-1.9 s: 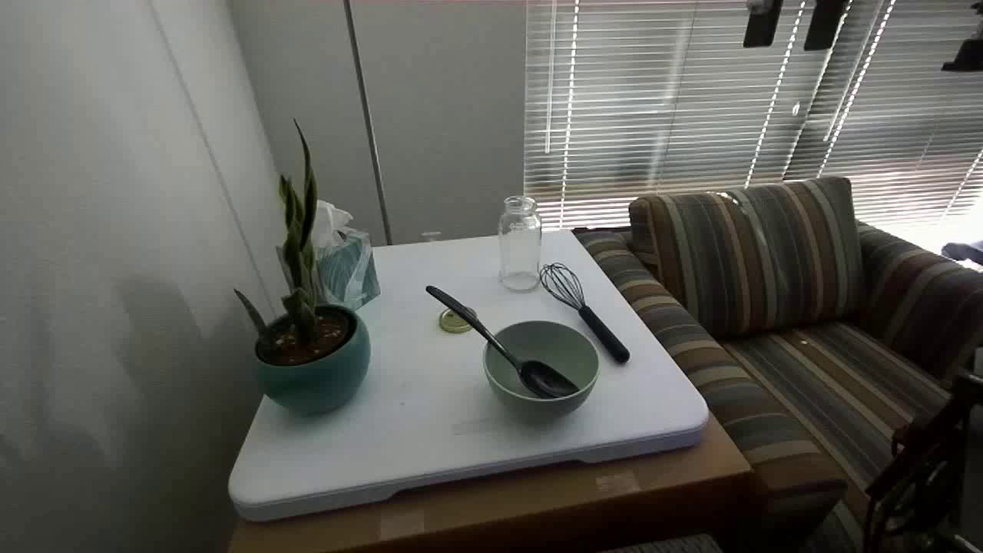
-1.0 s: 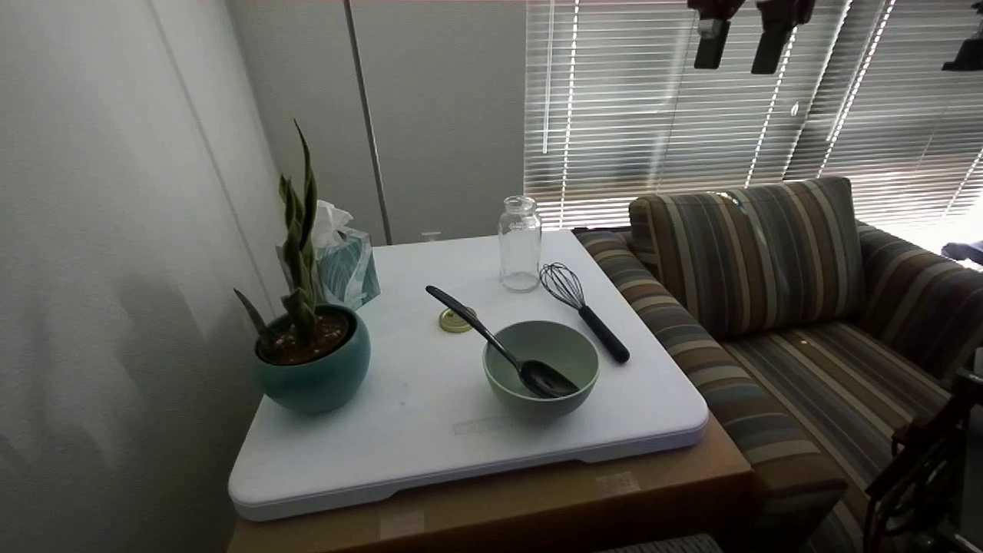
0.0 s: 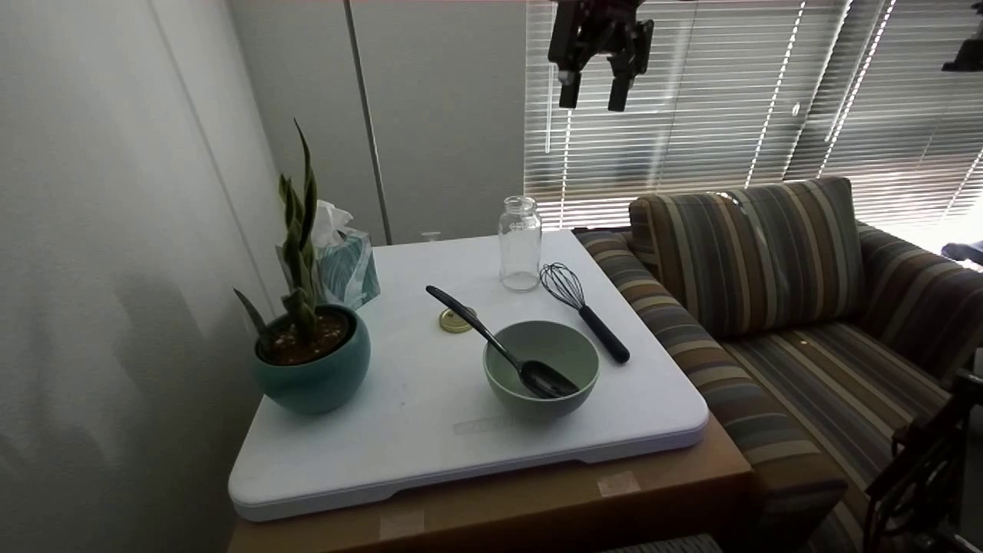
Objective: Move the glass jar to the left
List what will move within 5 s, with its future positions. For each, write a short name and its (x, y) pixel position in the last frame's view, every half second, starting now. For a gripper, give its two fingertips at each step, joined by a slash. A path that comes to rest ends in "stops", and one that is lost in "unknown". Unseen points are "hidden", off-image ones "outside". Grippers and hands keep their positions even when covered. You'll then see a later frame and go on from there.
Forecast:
gripper: (611, 109)/(568, 107) (609, 111)/(566, 110) (588, 130)/(554, 141) (556, 155)/(524, 169) (544, 170)/(515, 186) (538, 181)/(511, 198) (521, 200)/(498, 218) (513, 190)/(492, 209) (524, 216)/(505, 235) (516, 224)/(504, 237) (509, 235)/(506, 239)

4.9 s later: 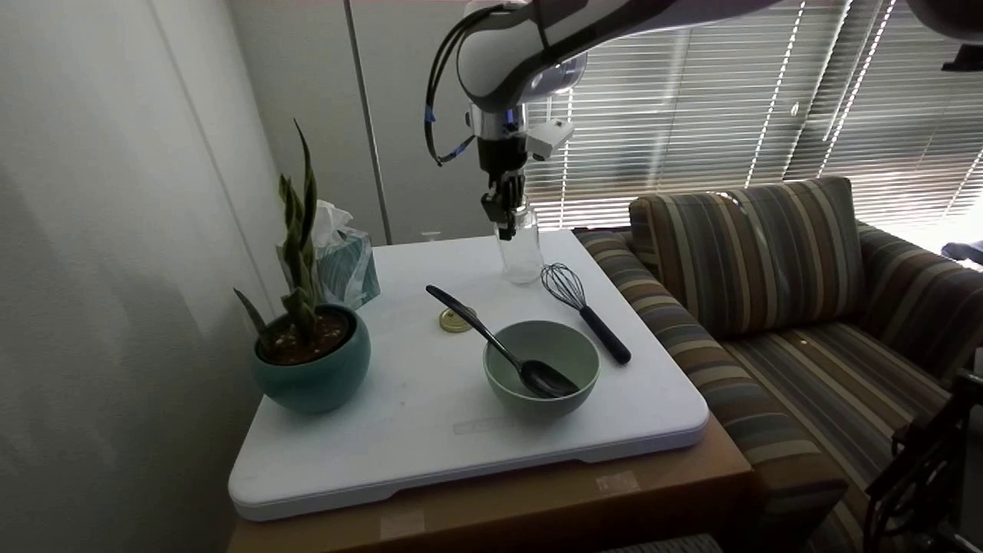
clear glass jar: (519, 240) (502, 251) (491, 267) (484, 281) (485, 288) (484, 282) (486, 268) (501, 259) (495, 264) (490, 268) (486, 270)
gold jar lid: (456, 320) (456, 320) (455, 320) (446, 322) (442, 323) stops
gripper: (509, 234)/(506, 238) (501, 242)/(500, 246) (489, 258)/(490, 261) (490, 266)/(496, 267) (503, 272)/(510, 271) (486, 266)/(493, 267) (495, 255)/(500, 257) (510, 246)/(514, 248) (510, 247)/(514, 249) (503, 252)/(508, 253) (496, 257)/(501, 258)

